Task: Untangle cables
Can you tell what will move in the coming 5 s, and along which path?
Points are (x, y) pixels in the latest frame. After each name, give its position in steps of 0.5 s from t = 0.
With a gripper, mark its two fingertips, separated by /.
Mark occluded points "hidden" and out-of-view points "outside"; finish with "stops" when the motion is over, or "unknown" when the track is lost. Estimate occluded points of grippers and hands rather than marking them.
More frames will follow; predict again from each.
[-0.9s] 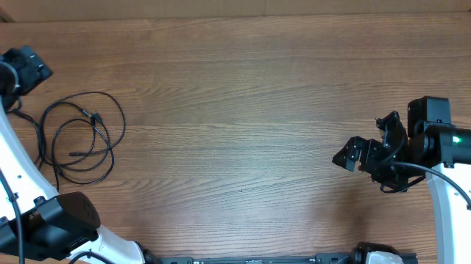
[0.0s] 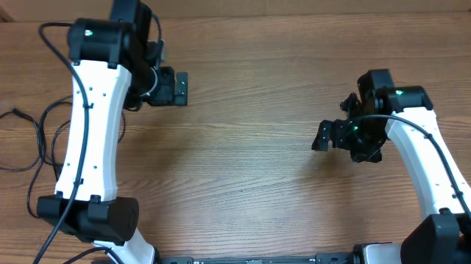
robot's left gripper: (146, 106)/(187, 103) (137, 165)/(180, 159) (121, 175)/(165, 170) (115, 203)/(159, 199) stops
robot's right gripper: (315, 148)/(350, 155) (326, 141)/(363, 148) (346, 152)/(388, 156) (350, 160)/(393, 162) (350, 160)/(393, 162) (350, 153)/(392, 154) (355, 143)/(399, 137) (350, 144)/(392, 136) (344, 142)/(383, 138) (335, 148)/(372, 146) (335, 148)/(372, 146)

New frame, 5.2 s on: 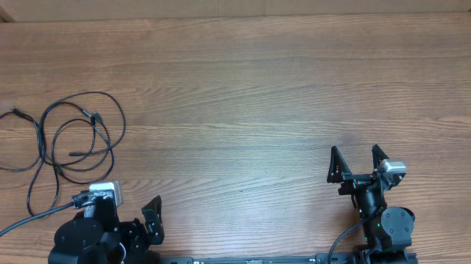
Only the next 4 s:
robot's left gripper: (115, 203)/(160, 199) (111, 202)/(156, 196) (106, 171)/(148, 164) (101, 146)/(145, 143) (121, 157)/(159, 153) stops

